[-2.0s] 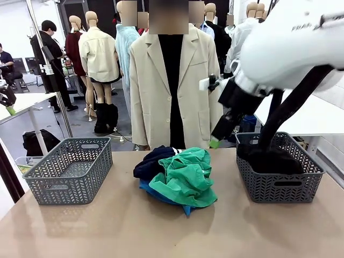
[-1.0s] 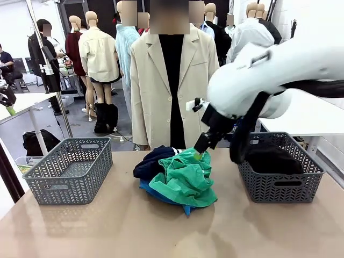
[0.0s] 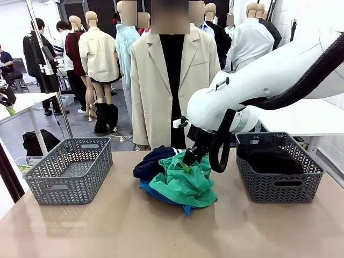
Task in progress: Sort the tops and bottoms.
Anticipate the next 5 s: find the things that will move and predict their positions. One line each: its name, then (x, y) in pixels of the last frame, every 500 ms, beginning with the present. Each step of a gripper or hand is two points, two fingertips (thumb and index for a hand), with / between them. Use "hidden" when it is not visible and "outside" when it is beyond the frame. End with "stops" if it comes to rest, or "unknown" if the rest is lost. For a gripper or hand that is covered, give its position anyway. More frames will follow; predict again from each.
green shorts: (184, 178) (186, 178) (187, 171) (192, 154) (184, 135) (160, 118) (173, 117) (161, 122) (176, 117) (174, 118) (172, 119)
right gripper: (185, 172)/(195, 167) (189, 169)/(193, 166) (192, 152)/(194, 150) (192, 107)/(194, 106) (176, 45)/(179, 45) (166, 27)/(170, 27) (168, 32)/(171, 32) stops
hand on the left: (149, 153)/(145, 159) (149, 153)/(145, 159) (149, 153)/(145, 159) (149, 153)/(145, 159) outside outside (149, 153)/(145, 159) outside (142, 153)/(139, 159) (139, 154)/(136, 159) (138, 154)/(134, 160)
hand on the right: outside outside (211, 149)/(214, 155) outside outside (211, 149)/(213, 155) outside (257, 114)/(265, 116) (255, 97)/(263, 100) (253, 96)/(261, 99) (252, 96)/(260, 99)

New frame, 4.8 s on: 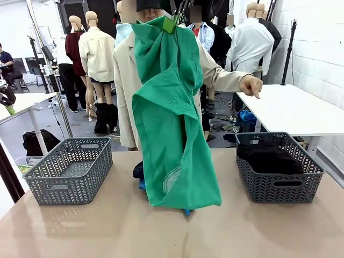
green shorts: (173, 118) (170, 121) (191, 99) (249, 72) (271, 61) (270, 65) (280, 80) (285, 104) (282, 124) (279, 134) (276, 144)
right gripper: (168, 32)/(171, 32) (168, 32)/(171, 32) outside outside outside outside outside (292, 47)/(295, 48) (283, 83)/(286, 83) (277, 107)/(280, 107) (271, 131)/(274, 131)
hand on the left: (138, 154)/(134, 160) outside (146, 152)/(142, 158) (147, 152)/(144, 158) stops
hand on the right: (251, 95)/(259, 98) (253, 96)/(261, 100) (257, 96)/(265, 100) outside outside outside outside (260, 95)/(268, 99) stops

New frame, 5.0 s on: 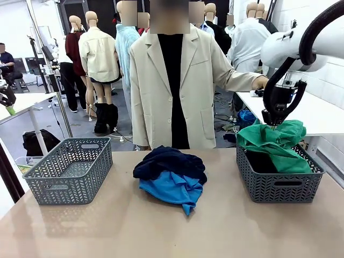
left gripper: (13, 114)/(0, 123) (13, 114)/(0, 123) (13, 114)/(0, 123) (13, 114)/(0, 123) (13, 114)/(0, 123) (14, 114)/(0, 122) (22, 114)/(7, 121) (59, 114)/(45, 118) (95, 114)/(82, 115) (130, 125)/(118, 124) (162, 154)/(151, 151)
right gripper: (271, 131)/(274, 131) (270, 122)/(277, 121) (269, 113)/(281, 112) (267, 104)/(284, 103) (302, 103)/(317, 104) (333, 104)/(343, 107) (343, 113)/(343, 118) stops
hand on the right: (260, 95)/(268, 99) (260, 95)/(268, 100) (261, 96)/(268, 100) (261, 96)/(268, 101) (236, 125)/(242, 131) (216, 149)/(220, 154) (213, 149)/(215, 155) stops

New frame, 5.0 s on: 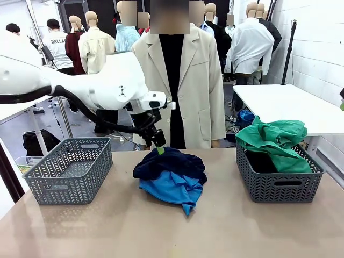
navy shorts: (169, 164) (169, 164) (169, 164) (169, 164) (169, 163) (169, 163) (161, 142) (144, 103) (121, 79) (121, 77) (130, 77)
left gripper: (162, 154)/(151, 151) (161, 158)/(155, 156) (160, 163)/(158, 161) (159, 159)/(157, 157) (159, 154)/(157, 153) (158, 150)/(156, 149) (145, 105)/(143, 104) (133, 68)/(131, 68) outside outside outside
hand on the right: (211, 149)/(214, 155) (211, 149)/(214, 155) (211, 149)/(214, 155) (211, 149)/(214, 155) (211, 149)/(214, 155) (211, 149)/(214, 155) (211, 149)/(214, 155) (211, 149)/(214, 155) (212, 149)/(215, 155) (231, 140)/(237, 144) (256, 110)/(264, 113)

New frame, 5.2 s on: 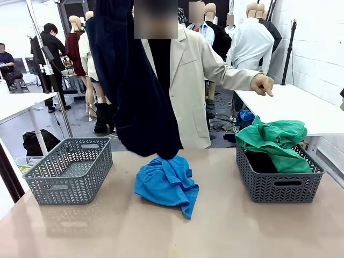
navy shorts: (132, 81) (126, 88) (133, 75) (145, 74) (197, 61) (257, 65) (262, 77) (261, 70) (268, 79) (278, 105) (279, 131)
left gripper: outside outside outside outside outside outside outside outside outside (297, 33)/(295, 35) (288, 78)/(286, 80)
hand on the left: outside outside (135, 153)/(131, 159) outside (147, 152)/(144, 157) stops
hand on the right: (264, 94)/(273, 96) (259, 93)/(267, 95) (256, 93)/(264, 96) (257, 95)/(265, 98) (262, 94)/(269, 98) outside outside outside outside (262, 95)/(269, 99) (263, 96)/(270, 100)

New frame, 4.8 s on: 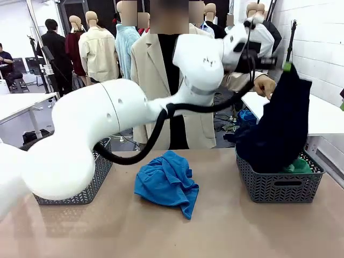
navy shorts: (278, 126) (281, 137) (288, 149) (289, 153) stops
left gripper: (290, 68)/(289, 69) (284, 95)/(282, 96) (283, 106)/(271, 109) (271, 91)/(255, 91) (267, 89)/(249, 89) (267, 90)/(249, 90) (207, 80)/(189, 79) (147, 80)/(126, 76) (129, 90)/(105, 84) (109, 101)/(83, 95) (46, 128)/(16, 130)
hand on the right: (263, 96)/(270, 100) (263, 95)/(269, 100) (263, 95)/(269, 100) (263, 95)/(269, 100) (262, 96)/(268, 102) (257, 106)/(263, 114) (233, 130)/(238, 137) (213, 149)/(215, 155) stops

